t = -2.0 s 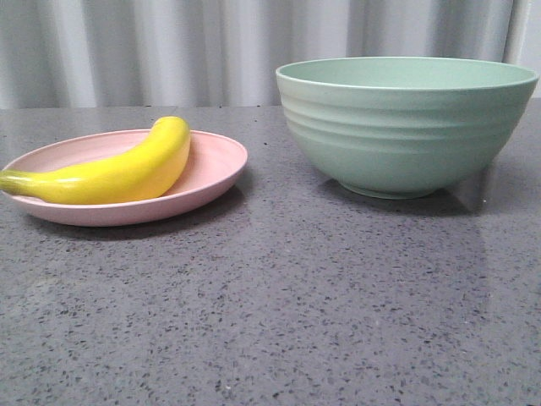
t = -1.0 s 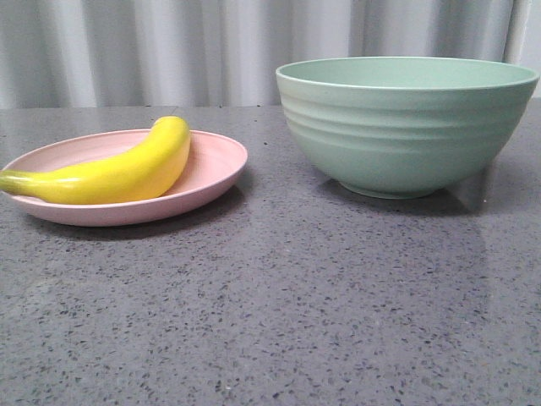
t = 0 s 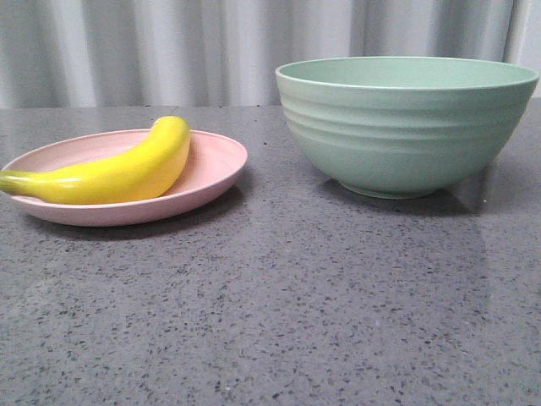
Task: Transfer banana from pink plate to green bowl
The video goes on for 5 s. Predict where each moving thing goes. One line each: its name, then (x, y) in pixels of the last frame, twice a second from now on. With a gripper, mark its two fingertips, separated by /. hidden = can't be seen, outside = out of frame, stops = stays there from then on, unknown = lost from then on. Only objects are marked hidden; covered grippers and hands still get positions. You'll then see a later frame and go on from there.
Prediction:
yellow banana: (117, 171) (117, 171) (117, 171) (117, 171) (117, 171) (117, 171) (117, 171) (117, 171) (114, 173) (113, 145) (117, 33)
left black gripper: outside outside outside outside outside outside (17, 71)/(83, 70) (98, 140)/(162, 140) (98, 171)/(160, 189) (105, 140)/(153, 158) (112, 25)/(157, 44)

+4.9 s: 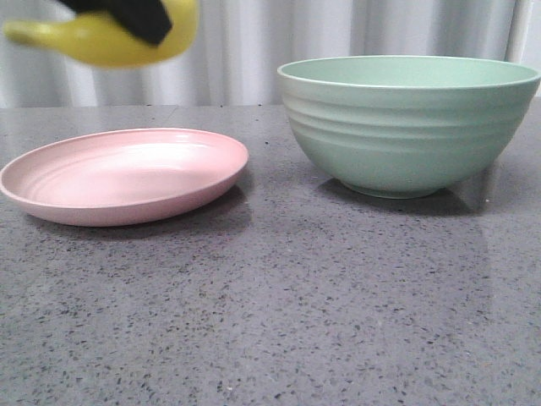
yellow banana: (117, 33) hidden hidden (286, 1) (295, 60) (310, 72) (326, 68) (359, 3) (416, 66) (441, 103) (441, 104)
left black gripper: (112, 25)/(157, 44) outside outside outside (279, 66)/(326, 98) outside outside outside outside outside outside

